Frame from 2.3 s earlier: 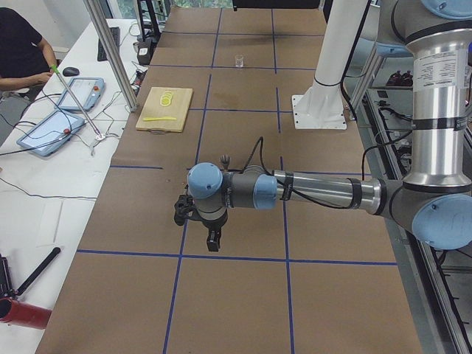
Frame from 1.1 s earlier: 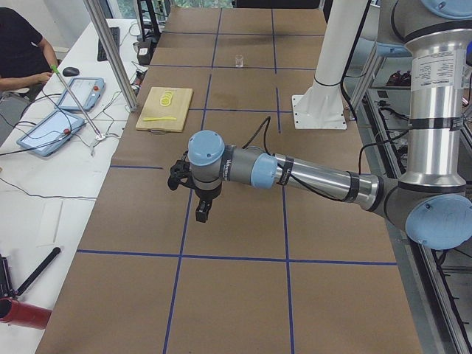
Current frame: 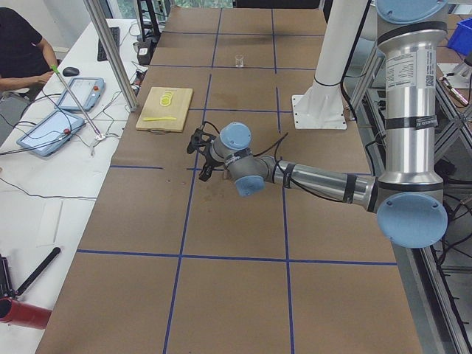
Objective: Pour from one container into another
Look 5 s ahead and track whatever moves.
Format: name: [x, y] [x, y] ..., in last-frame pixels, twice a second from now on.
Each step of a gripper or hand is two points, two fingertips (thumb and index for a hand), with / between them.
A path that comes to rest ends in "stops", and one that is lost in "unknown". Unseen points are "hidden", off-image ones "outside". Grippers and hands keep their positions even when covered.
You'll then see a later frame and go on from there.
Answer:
robot's left gripper: [202, 176]/[211, 156] [212, 161]/[219, 143] [225, 156]/[228, 138] [232, 165]/[235, 148] [233, 169]/[235, 153] [232, 173]/[234, 158] [229, 175]/[231, 160] [224, 177]/[225, 163] [222, 176]/[223, 163] [220, 173]/[221, 166] [219, 169]/[220, 165]

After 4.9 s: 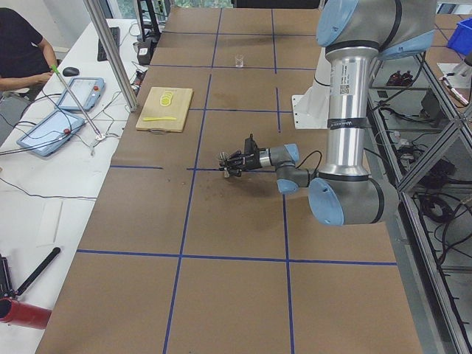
steel jigger: [224, 164] [222, 155] [222, 148] [223, 142] [223, 137] [223, 134] stops
robot's left gripper: [219, 169]/[220, 166] [219, 160]/[219, 157] [219, 150]/[219, 146] [219, 146]/[220, 142] [219, 141]/[220, 138] [219, 138]/[219, 134] stops
robot's right gripper: [233, 6]/[233, 0] [233, 5]/outside [237, 8]/[235, 4] [240, 22]/[238, 18] [243, 32]/[241, 30] [244, 44]/[243, 39] [250, 54]/[250, 46] [249, 62]/[249, 53] [247, 64]/[247, 55] [243, 64]/[244, 56] [241, 67]/[242, 58]

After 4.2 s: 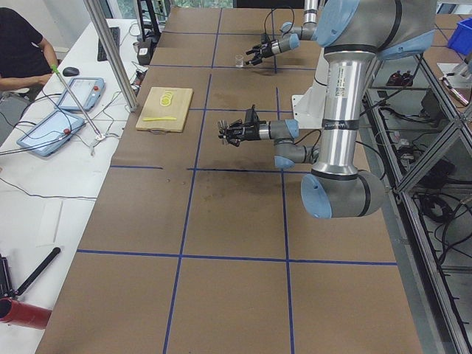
steel jigger: [223, 133] [223, 133] [223, 133] [223, 133] [223, 133] [223, 133] [223, 133] [225, 126] [229, 112] [234, 98] [234, 95]
robot's left gripper: [219, 136]/[220, 133] [219, 137]/[219, 133] [219, 137]/[219, 133] [219, 137]/[219, 133] [219, 137]/[219, 134] [219, 137]/[219, 133] [219, 136]/[219, 133] [219, 135]/[220, 132] [221, 120]/[223, 117] [230, 103]/[232, 100] [232, 98]/[234, 96]
robot's right gripper: [245, 64]/[246, 55] [241, 66]/[242, 57] [240, 67]/[242, 58] [238, 66]/[240, 58] [237, 66]/[239, 58] [237, 66]/[238, 58] [236, 66]/[237, 60] [236, 66]/[236, 61] [231, 67]/[231, 62] [232, 64]/[231, 60] [235, 62]/[234, 57]

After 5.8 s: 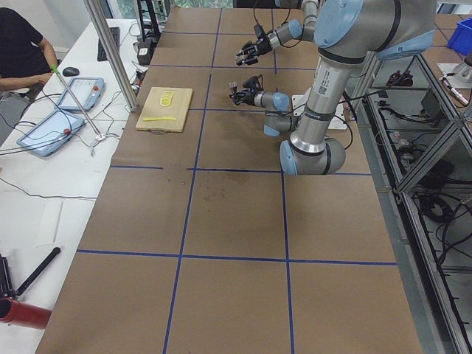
small clear glass: [240, 60] [238, 61] [237, 62] [236, 63] [235, 63] stops
robot's right gripper: [237, 64]/[235, 58] [236, 65]/[234, 58] [234, 66]/[232, 58] [232, 67]/[230, 59] [232, 69]/[229, 60] [231, 69]/[228, 60] stops

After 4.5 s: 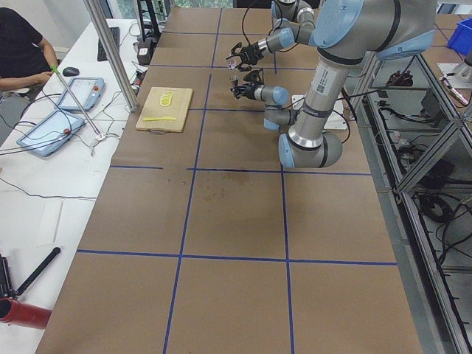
steel jigger: [235, 86] [235, 86] [235, 86] [235, 86] [235, 86] [235, 86] [235, 86] [235, 88] [235, 90] [234, 106] [231, 126]
small clear glass: [232, 64] [231, 64] [231, 64] [231, 64] [231, 63] [231, 63] [231, 63] [230, 61] [229, 57] [230, 55] [232, 52]
seated person's hand: [53, 71]/[52, 75] [53, 71]/[52, 75] [53, 71]/[52, 75] [53, 72]/[51, 76] [51, 74]/[50, 78] [49, 77]/[47, 82] [46, 81]/[45, 85] [45, 83]/[44, 87] [45, 85]/[44, 89] [46, 83]/[44, 87] [47, 81]/[45, 85]
robot's left gripper: [232, 90]/[234, 88] [232, 90]/[234, 88] [231, 90]/[234, 88] [232, 90]/[234, 88] [232, 90]/[234, 88] [232, 90]/[234, 88] [232, 90]/[234, 89] [231, 90]/[234, 88] [231, 93]/[234, 91] [231, 97]/[234, 95] [227, 118]/[229, 116]
robot's right gripper: [230, 68]/[226, 60] [229, 68]/[225, 59] [229, 67]/[225, 58] [229, 67]/[224, 58] [229, 67]/[224, 58] [228, 67]/[224, 58] [228, 66]/[224, 58] [227, 65]/[223, 56] [226, 62]/[224, 52] [227, 59]/[226, 53] [229, 55]/[229, 49]

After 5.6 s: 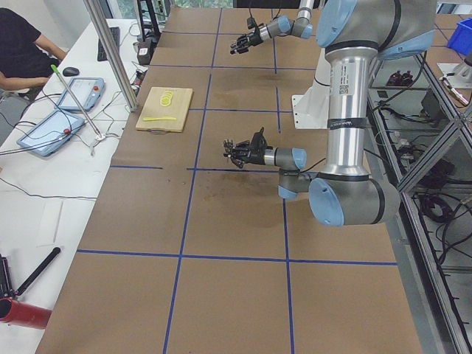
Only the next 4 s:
steel jigger: [229, 151] [231, 159] [233, 167] [236, 169] [238, 168] [240, 168] stops
robot's left gripper: [224, 154]/[225, 151] [225, 170]/[226, 166] [228, 172]/[229, 169] [233, 171]/[234, 167] [235, 170]/[236, 166] [236, 170]/[237, 166] [237, 170]/[238, 167] [237, 172]/[238, 166] [237, 175]/[241, 164]

